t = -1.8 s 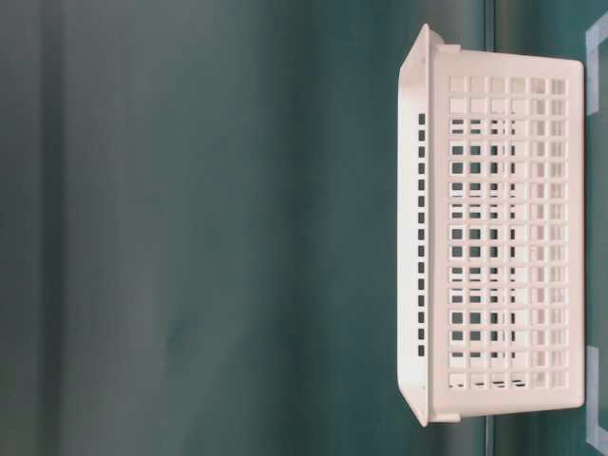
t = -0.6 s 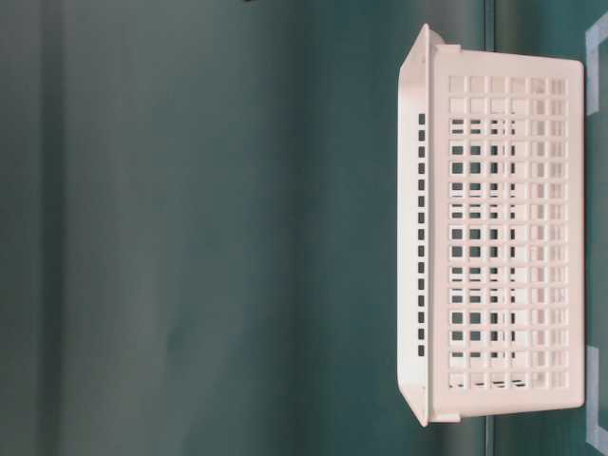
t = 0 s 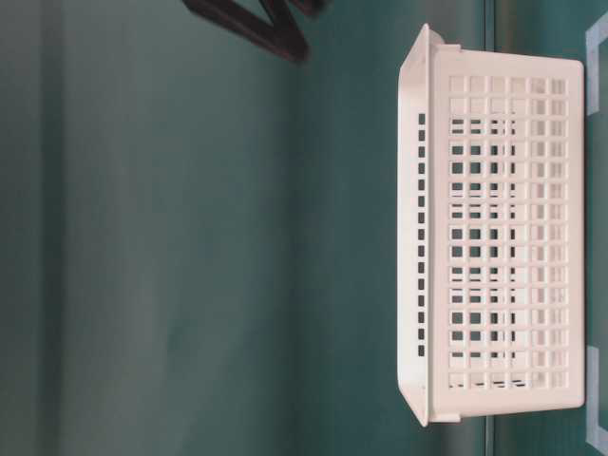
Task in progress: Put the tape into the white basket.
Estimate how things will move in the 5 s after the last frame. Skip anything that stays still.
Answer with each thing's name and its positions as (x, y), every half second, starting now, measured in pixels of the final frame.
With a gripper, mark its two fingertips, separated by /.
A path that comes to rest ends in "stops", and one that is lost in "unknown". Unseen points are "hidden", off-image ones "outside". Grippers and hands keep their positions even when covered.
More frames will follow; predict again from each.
black robot gripper: (319, 8)/(303, 55) (390, 121)/(366, 147) (470, 187)/(431, 203) (537, 230)/(484, 238) (593, 264)/(533, 266) (606, 274)/(567, 271) outside outside outside outside outside

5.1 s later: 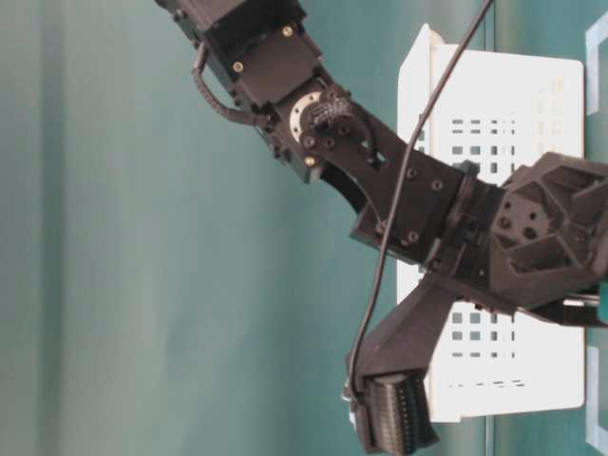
teal tape roll: hidden hidden (516, 349) (500, 345) (459, 361) (407, 342) (377, 297) (373, 260) (382, 215) (384, 220) (469, 206)
black robot gripper: outside outside (551, 333)/(534, 328) (535, 331)/(519, 325) (492, 352)/(478, 345) (437, 335)/(427, 328) (399, 293)/(393, 289) (391, 257)/(389, 254) (399, 214)/(396, 213) (399, 220)/(396, 219) (407, 216)/(401, 214)

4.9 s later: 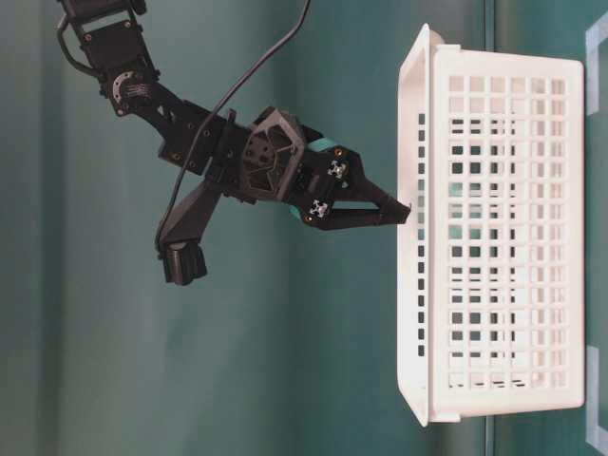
teal tape roll: (450, 211) (545, 186) stops
black robot gripper: (409, 216)/(402, 214) (401, 216)/(395, 214) (388, 255)/(382, 250) (364, 281)/(359, 274) (303, 221)/(292, 224) (257, 156)/(239, 170) outside outside outside outside outside

